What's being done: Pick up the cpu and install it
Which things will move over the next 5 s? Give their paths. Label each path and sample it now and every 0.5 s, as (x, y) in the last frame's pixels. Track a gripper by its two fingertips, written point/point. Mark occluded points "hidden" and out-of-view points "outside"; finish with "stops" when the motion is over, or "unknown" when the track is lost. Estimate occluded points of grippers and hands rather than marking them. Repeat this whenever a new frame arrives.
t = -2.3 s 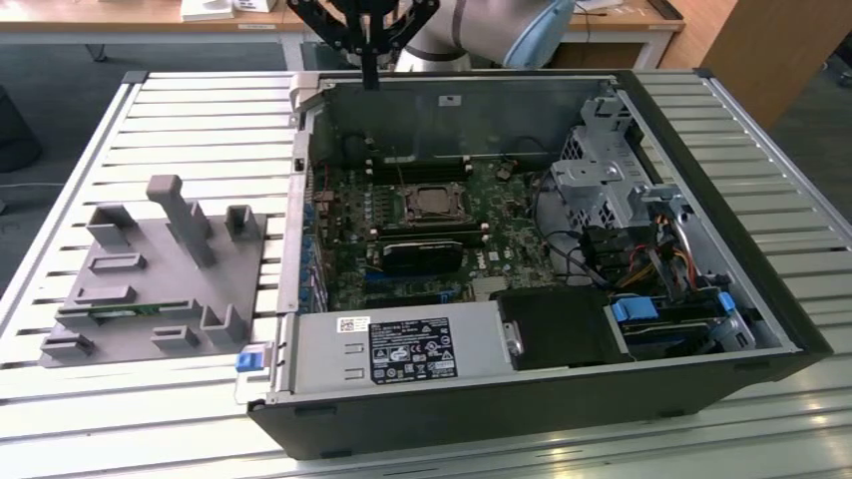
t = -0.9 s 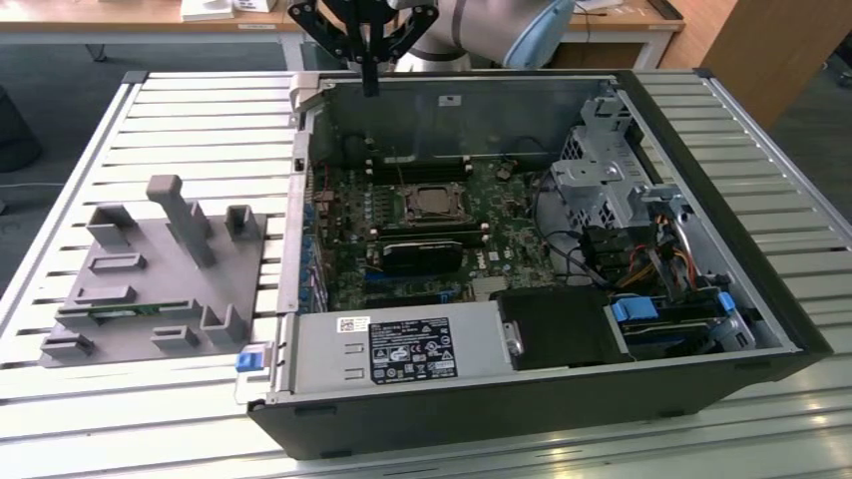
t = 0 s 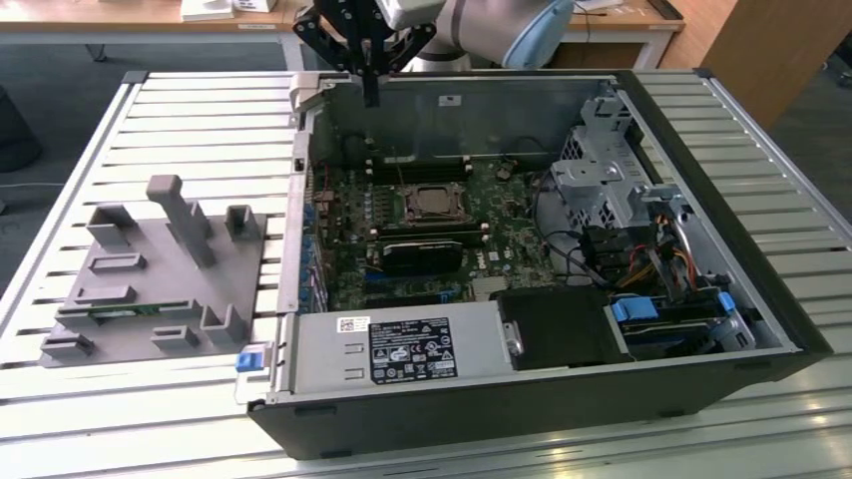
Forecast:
gripper: (374, 114)/(371, 114) (374, 116)/(371, 116) (374, 121)/(372, 121) (374, 126)/(372, 126) (374, 130)/(372, 130) (374, 133)/(372, 133) (374, 136)/(373, 136) (375, 139)/(373, 139) (375, 141)/(373, 141) stops

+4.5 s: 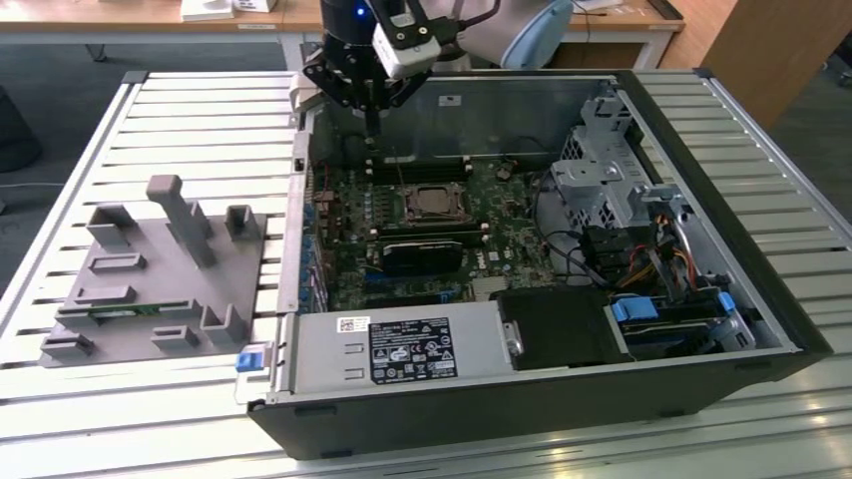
gripper: (375, 144)/(373, 144) (375, 148)/(373, 148) (376, 152)/(374, 152) (376, 156)/(374, 156) (376, 157)/(374, 157) (377, 160)/(375, 160) (377, 162)/(375, 162) stops

